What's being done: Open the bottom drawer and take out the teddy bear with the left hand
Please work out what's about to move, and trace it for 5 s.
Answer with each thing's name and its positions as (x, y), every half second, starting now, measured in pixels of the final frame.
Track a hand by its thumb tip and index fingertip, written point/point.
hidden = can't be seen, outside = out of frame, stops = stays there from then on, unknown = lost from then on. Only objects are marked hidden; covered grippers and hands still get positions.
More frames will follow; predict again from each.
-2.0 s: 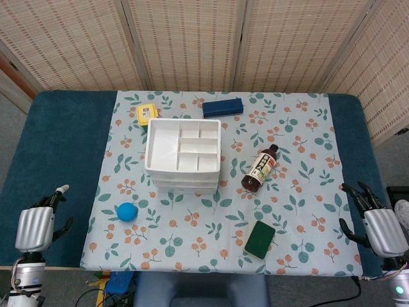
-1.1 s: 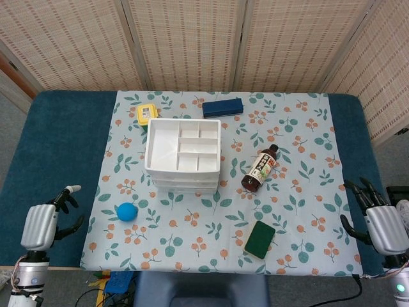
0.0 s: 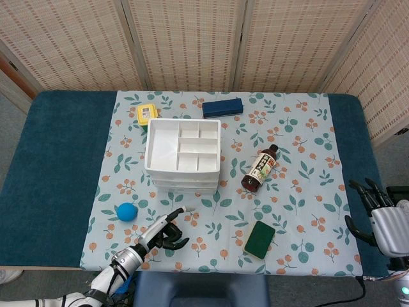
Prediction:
left robot hand: (189, 239)/(194, 209) (199, 228)/(199, 203) (204, 219)/(198, 198) (197, 209)/(190, 193) (197, 206)/(192, 193) (196, 203)/(191, 191) (196, 201)/(191, 190) (195, 200)/(190, 189) (194, 202)/(191, 193) (194, 207)/(191, 197) (190, 212)/(189, 200)

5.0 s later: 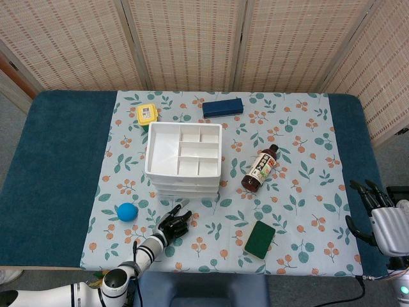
clear plastic drawer: (187, 184) (187, 184) (187, 184) (187, 184) (187, 184) (187, 184) (187, 185) (187, 189) (187, 195) (187, 203) (187, 206)
left robot hand: (190, 212)/(189, 200) (188, 218)/(181, 200) (184, 218)/(178, 195) (179, 214)/(174, 192) (178, 214)/(174, 192) (179, 216)/(177, 193) (180, 216)/(180, 195) (181, 219)/(183, 200) (181, 224)/(185, 207) (181, 232)/(186, 216) (180, 237)/(187, 221)

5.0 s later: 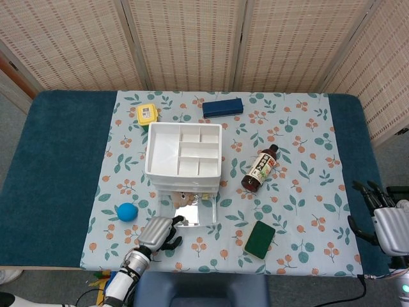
left robot hand: (180, 237)/(187, 221) (180, 240)/(187, 221) (175, 238)/(185, 213) (181, 229)/(190, 208) (183, 218)/(189, 201) (182, 213)/(187, 198) (182, 216)/(187, 203) (178, 217)/(183, 205) (168, 211)/(172, 198) (169, 211)/(173, 199) (176, 218)/(182, 205)

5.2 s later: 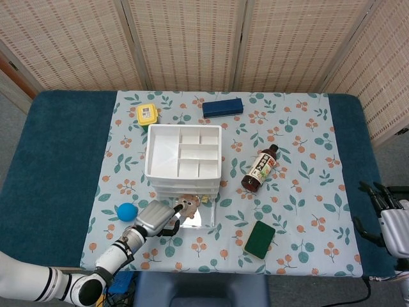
small brown teddy bear: (188, 206) (188, 206) (188, 206) (188, 206) (188, 206) (188, 206) (188, 206) (186, 206) (185, 206) (181, 206) (164, 204)
left robot hand: (178, 221)/(185, 207) (171, 214)/(186, 197) (175, 213)/(191, 197) (180, 216)/(197, 200) (183, 216)/(198, 201) (184, 215)/(199, 201) (185, 213)/(198, 202) (185, 212)/(196, 203) (185, 212)/(194, 204) (180, 211)/(191, 204) (164, 210)/(174, 202)

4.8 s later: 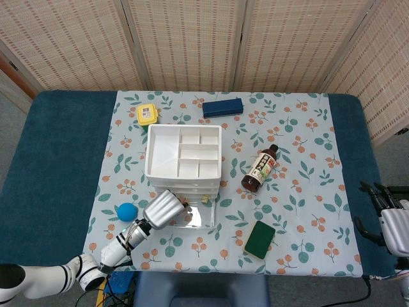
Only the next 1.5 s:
small brown teddy bear: (176, 205) (148, 201) (126, 192) (116, 192)
left robot hand: (176, 211)/(186, 205) (148, 208)/(156, 199) (130, 200)/(138, 186) (116, 197)/(123, 174)

